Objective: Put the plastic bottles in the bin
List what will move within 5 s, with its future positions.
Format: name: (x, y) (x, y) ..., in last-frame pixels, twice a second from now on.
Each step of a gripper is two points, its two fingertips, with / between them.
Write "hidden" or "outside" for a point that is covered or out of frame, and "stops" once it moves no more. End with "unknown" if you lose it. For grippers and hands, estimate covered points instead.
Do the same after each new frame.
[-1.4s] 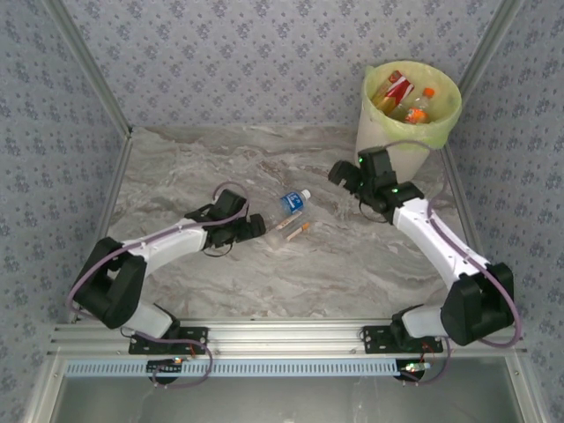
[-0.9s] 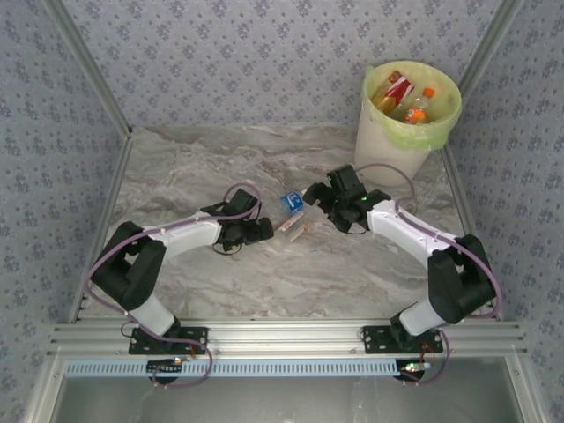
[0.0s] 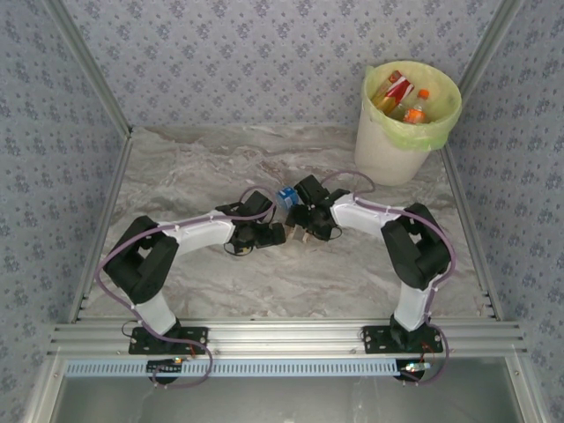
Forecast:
clear bottle with blue label: (281, 202) (279, 200) (277, 197) (275, 193) (271, 188) (270, 186) (272, 189) (273, 189) (272, 189) (269, 181) (267, 177)
clear bottle with white and orange label: (299, 227) (305, 226) (312, 224) (323, 216) (346, 186) (377, 122) (403, 86) (390, 97) (381, 96) stops
robot's left gripper: (250, 246)/(279, 239) (254, 246)/(282, 239) (255, 243)/(282, 237) (247, 229)/(276, 226) (227, 209)/(257, 204) (213, 205)/(243, 199) (225, 208)/(253, 208) (243, 190)/(270, 198) (257, 192)/(279, 207) (247, 177)/(270, 191) (249, 185)/(268, 198)
robot's right gripper: (293, 223)/(316, 233) (299, 231)/(318, 236) (307, 231)/(324, 234) (313, 219)/(330, 222) (338, 180)/(355, 186) (372, 102)/(389, 111) (411, 63)/(427, 74) (383, 72)/(411, 78) (390, 88)/(425, 96) (395, 114)/(428, 126) (404, 123)/(438, 136)

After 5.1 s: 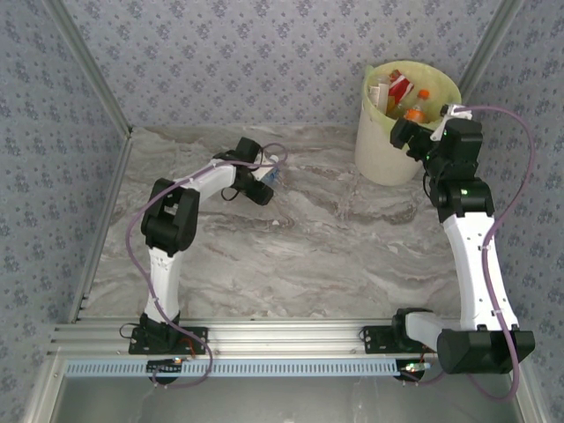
clear bottle with blue label: (267, 176) (270, 175) (274, 173) (277, 172) (278, 173) (278, 173) (287, 173) (321, 158) (377, 114) hidden hidden
robot's left gripper: (249, 187)/(266, 198) (247, 188)/(261, 197) (258, 186)/(272, 194) (270, 192)/(280, 201) (272, 192)/(281, 202) (272, 192)/(282, 202) (258, 191)/(277, 204) (192, 184)/(222, 181) (164, 206)/(193, 192) (159, 210)/(187, 194) (158, 213)/(186, 197)
robot's right gripper: (403, 124)/(437, 137) (391, 131)/(423, 144) (360, 145)/(388, 154) (296, 152)/(319, 153) (281, 143)/(291, 147) (283, 143)/(288, 145) (290, 144)/(296, 146) (329, 129)/(336, 130) (390, 84)/(399, 86) (448, 60)/(457, 64) (412, 77)/(439, 75)

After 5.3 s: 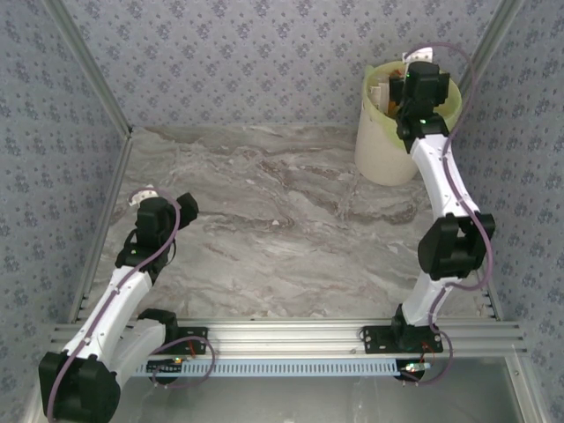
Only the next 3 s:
robot's left gripper: (157, 214)/(185, 198) (138, 213)/(167, 195) (133, 210)/(163, 197) (149, 212)/(179, 204) (151, 206)/(181, 199) stops
robot's right gripper: (405, 78)/(438, 76) (416, 98)/(456, 108) (392, 163)/(426, 171) (382, 195)/(413, 202) (382, 204)/(414, 208) (372, 207)/(402, 207) (376, 200)/(406, 201)

